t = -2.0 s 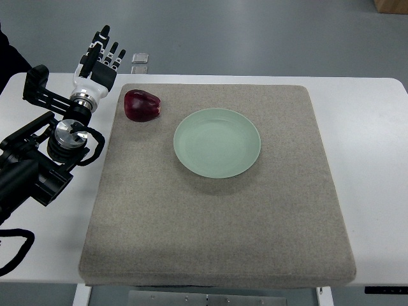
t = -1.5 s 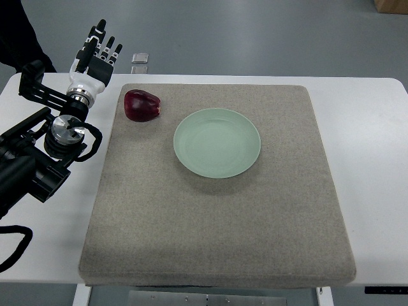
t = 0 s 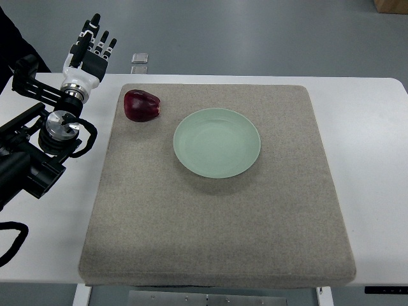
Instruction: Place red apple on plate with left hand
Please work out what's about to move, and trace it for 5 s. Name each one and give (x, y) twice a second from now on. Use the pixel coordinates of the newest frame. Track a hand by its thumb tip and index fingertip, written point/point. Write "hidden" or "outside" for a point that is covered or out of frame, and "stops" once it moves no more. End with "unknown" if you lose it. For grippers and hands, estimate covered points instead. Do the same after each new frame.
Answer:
black and white robot hand: (88, 34)/(88, 21) (86, 29)/(86, 15) (91, 26)/(90, 9) (105, 20)/(101, 1) (146, 16)/(133, 1) (158, 74)/(157, 27) (146, 98)/(157, 50) (143, 108)/(157, 61) (133, 115)/(151, 73) (138, 121)/(156, 79) (141, 126)/(158, 92)

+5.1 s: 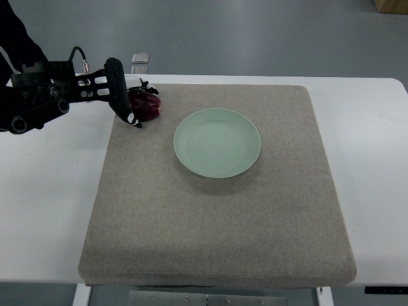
dark red apple: (143, 106) (145, 113) (176, 115) (207, 117) (218, 132) (209, 144) (215, 131) stops
black and white robot hand: (141, 127)/(158, 93) (145, 131)/(156, 102) (173, 133)/(189, 105) (201, 136)/(223, 108) (211, 150)/(235, 124) (201, 162)/(225, 137) (205, 153)/(240, 117) (210, 104)/(240, 52) (191, 14)/(165, 0) (104, 0)/(98, 0) (89, 11)/(87, 1)

